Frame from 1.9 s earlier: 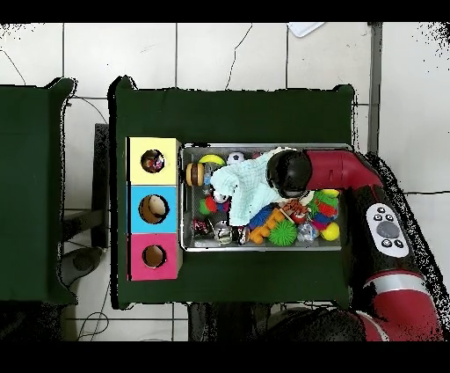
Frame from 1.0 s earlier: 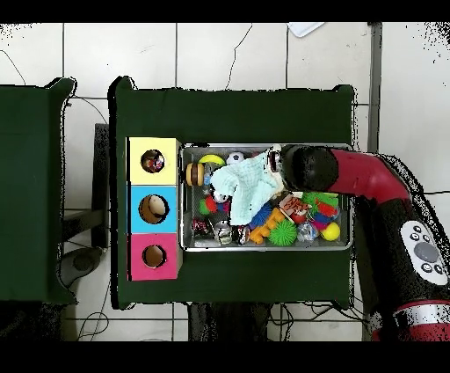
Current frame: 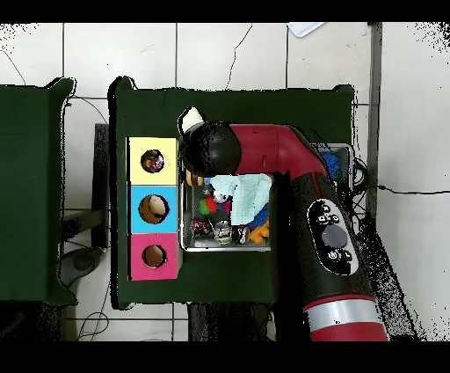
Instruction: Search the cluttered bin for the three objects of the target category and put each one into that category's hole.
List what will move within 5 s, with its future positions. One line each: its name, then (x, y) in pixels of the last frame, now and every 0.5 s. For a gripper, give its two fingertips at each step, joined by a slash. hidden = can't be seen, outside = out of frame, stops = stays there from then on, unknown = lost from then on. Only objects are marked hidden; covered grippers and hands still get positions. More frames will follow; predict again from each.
cream cloth: (200, 140) (222, 153) (231, 172) stops
striped toy tiger: hidden hidden (295, 208) (295, 208) (295, 208) (295, 208) (295, 208) (296, 203) (297, 197) (292, 191) (257, 178)
green spiky ball: hidden hidden (314, 200) (314, 200) (314, 200) (314, 200) (314, 200) (313, 198) (312, 197) (305, 192) (271, 183)
multicoloured pom-pom toy: hidden hidden hidden hidden (323, 215) (323, 215) (323, 216) (321, 214) (320, 213) (313, 209) (281, 201)
gripper: (211, 132)/(211, 132) (235, 151)/(235, 151) (247, 187)/(248, 187) (244, 193)/(259, 190) (281, 193)/(296, 191) (320, 202)/(335, 202) (321, 208)/(335, 209) (320, 202)/(332, 202) (325, 195)/(325, 195) (319, 196)/(319, 196) (291, 185)/(291, 185)

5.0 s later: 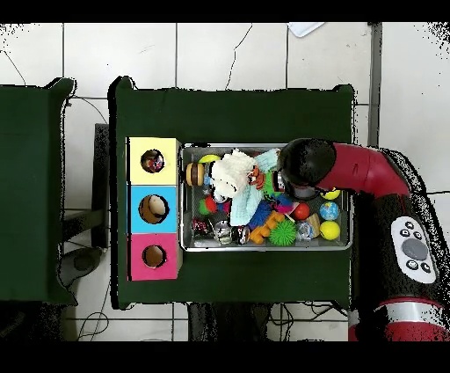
striped toy tiger: (257, 178) (250, 173) (249, 173) (255, 175) (255, 175) (255, 175) (255, 175) (255, 175) hidden (255, 175) (255, 175)
green spiky ball: (271, 183) (262, 181) (262, 181) (271, 184) (286, 196) stops
multicoloured pom-pom toy: (281, 201) (271, 198) (271, 198) (281, 204) (299, 213) (302, 213) (303, 211) (303, 207) stops
gripper: (291, 185)/(291, 185) (278, 179)/(278, 179) (277, 177)/(277, 177) (291, 188)/(291, 188) (305, 202)/(308, 202) (306, 206)/(319, 204) (296, 199)/(310, 197) (274, 183)/(288, 182) (256, 177)/(267, 176) (258, 160)/(258, 160) (254, 126)/(254, 126)

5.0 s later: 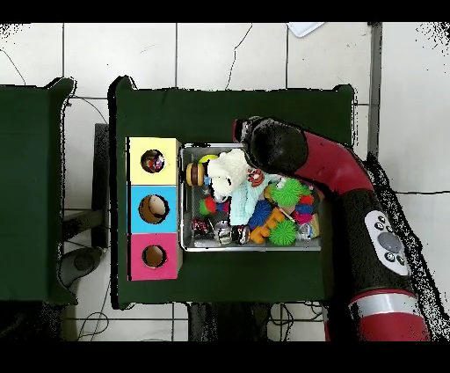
cream cloth: (230, 172) (230, 172) (229, 175) (230, 185) (247, 203) (277, 205) (298, 205) (311, 207) (321, 208) (324, 207) (325, 206)
light blue cloth: (246, 186) (246, 186) (246, 186) (248, 191) (258, 199) (273, 200) (283, 201) (288, 203) (291, 208) stops
crushed silver can: (221, 194) (221, 194) (221, 195) (221, 196) hidden (234, 207) (236, 202) stops
gripper: (254, 126)/(254, 126) (235, 123)/(235, 123) (225, 141)/(225, 141) (221, 173)/(221, 173) (234, 198)/(234, 198) (267, 192)/(267, 192) (291, 191)/(291, 191) (298, 198)/(298, 198) (308, 213)/(308, 213) (313, 214)/(313, 214) (302, 190)/(302, 190)

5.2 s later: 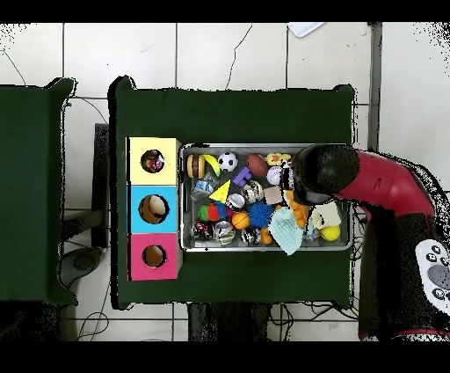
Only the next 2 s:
gripper: (300, 182)/(300, 182) (301, 190)/(301, 190) (314, 207)/(314, 207) (334, 209)/(334, 209) (357, 212)/(357, 212)

